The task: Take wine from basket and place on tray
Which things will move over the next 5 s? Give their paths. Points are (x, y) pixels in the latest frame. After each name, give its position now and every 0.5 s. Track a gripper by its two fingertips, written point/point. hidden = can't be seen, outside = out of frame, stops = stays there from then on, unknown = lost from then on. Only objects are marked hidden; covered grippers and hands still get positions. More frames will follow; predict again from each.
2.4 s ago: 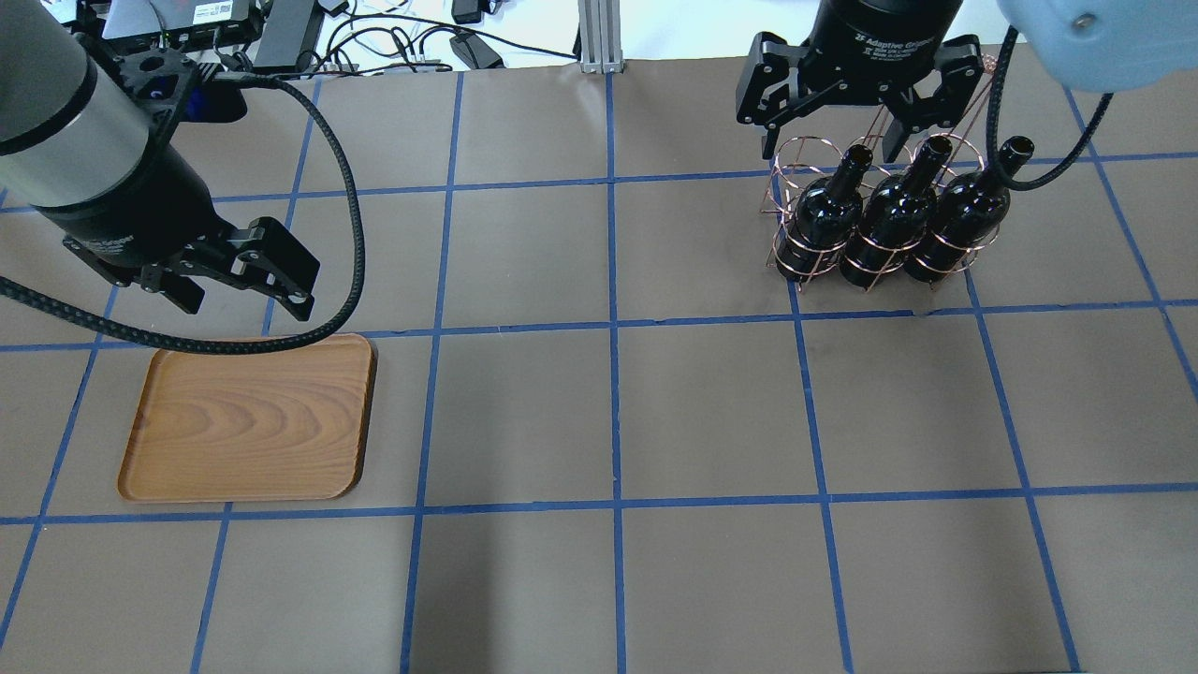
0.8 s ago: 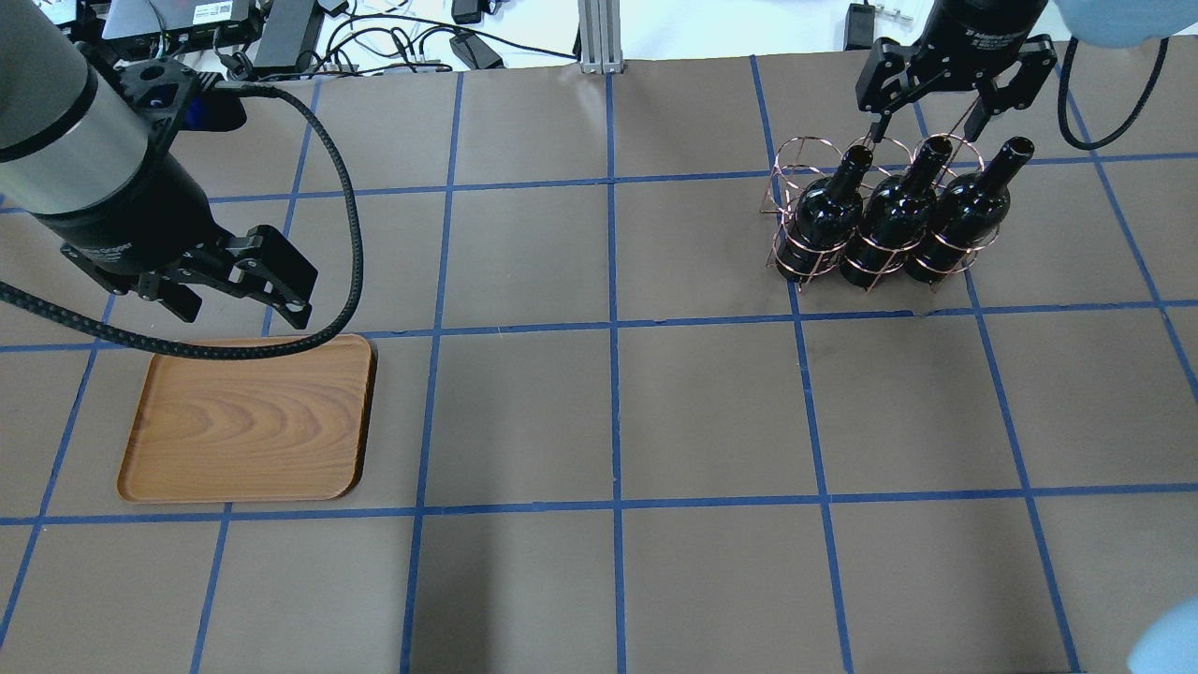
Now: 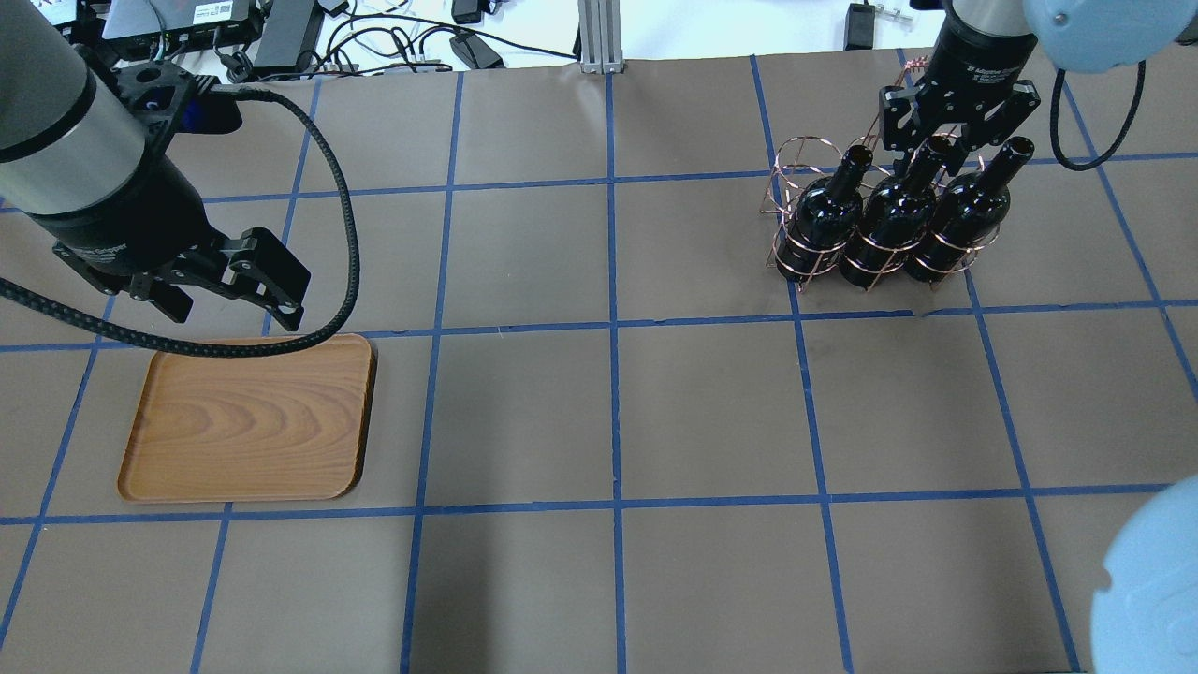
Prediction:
dark wine bottle: (895, 217) (899, 210) (921, 182) (945, 199) (880, 269) (747, 316) (614, 326) (523, 328) (471, 326) (462, 329) (461, 330)
robot's left gripper: (189, 315)/(291, 322) (189, 315)/(292, 322) (188, 315)/(290, 321) (188, 314)/(291, 321) (188, 312)/(290, 319) (159, 303)/(262, 306) (91, 298)/(192, 297) (70, 303)/(171, 298) stops
robot's right gripper: (899, 168)/(956, 166) (922, 165)/(952, 164) (945, 118)/(978, 117) (997, 105)/(1037, 104) (921, 220)/(961, 221) (737, 262)/(773, 268) (590, 284)/(622, 293) (500, 293)/(529, 303) (442, 291)/(468, 304) (427, 289)/(461, 306) (430, 244)/(499, 281)

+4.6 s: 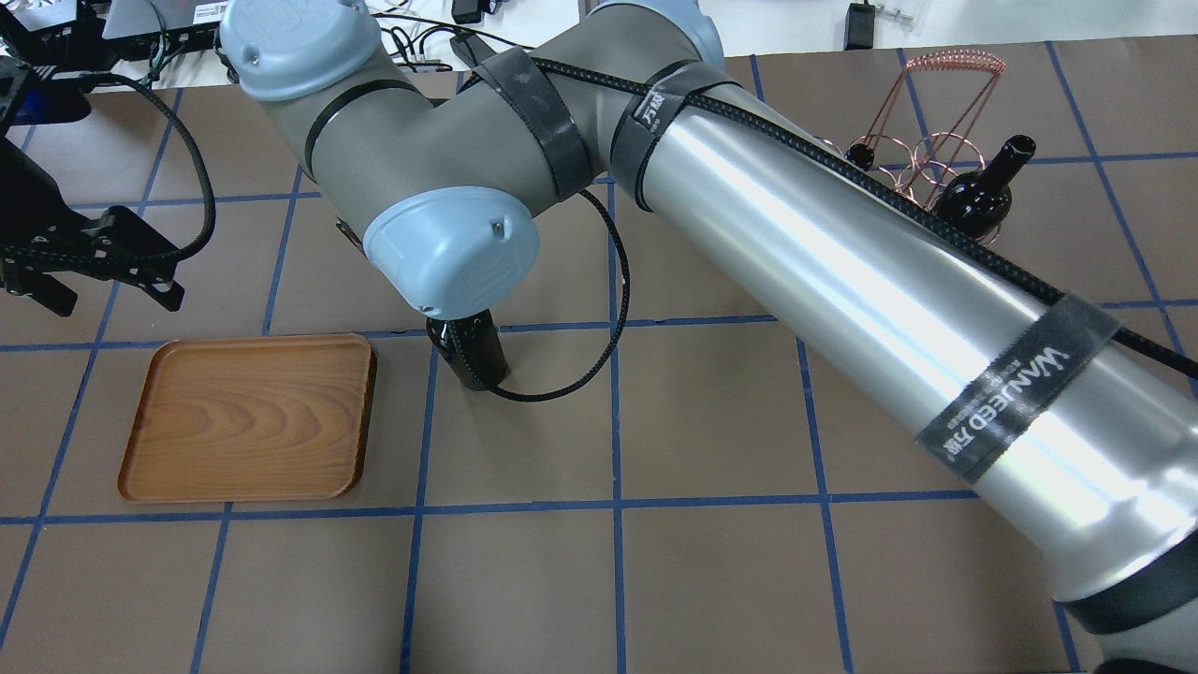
robot's left gripper: (72, 308)/(173, 303) (73, 309)/(174, 305) (98, 302)/(197, 300) (217, 287)/(315, 291) (323, 274)/(416, 282) (373, 282)/(457, 289) (396, 304)/(470, 311) (406, 306)/(471, 312) (412, 297)/(471, 302) (414, 302)/(468, 307) (422, 303)/(463, 307)
robot's right gripper: (425, 287)/(463, 307) (446, 224)/(522, 265) (578, 174)/(674, 203) (769, 179)/(881, 181) (825, 174)/(938, 169) (825, 166)/(938, 157) (834, 171)/(948, 159) stops

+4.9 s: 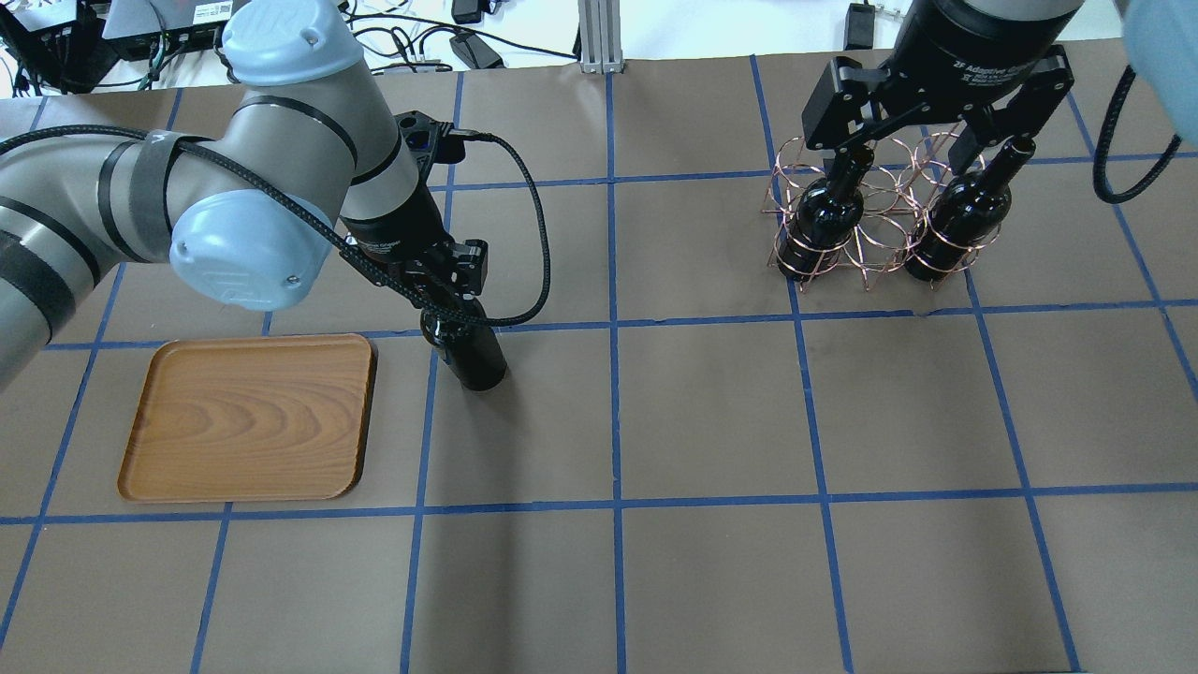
dark wine bottle: (461, 330) (464, 330) (425, 318) (302, 304) (208, 338) (187, 361) (186, 376) (188, 383) stops
robot's left gripper: (417, 303)/(467, 307) (429, 303)/(456, 306) (390, 284)/(419, 288) (255, 261)/(283, 268) (143, 295)/(168, 303) (119, 327)/(142, 335) (125, 338)/(148, 345) (128, 341)/(152, 349) (94, 330)/(160, 348) (60, 299)/(153, 303) (160, 270)/(264, 265)

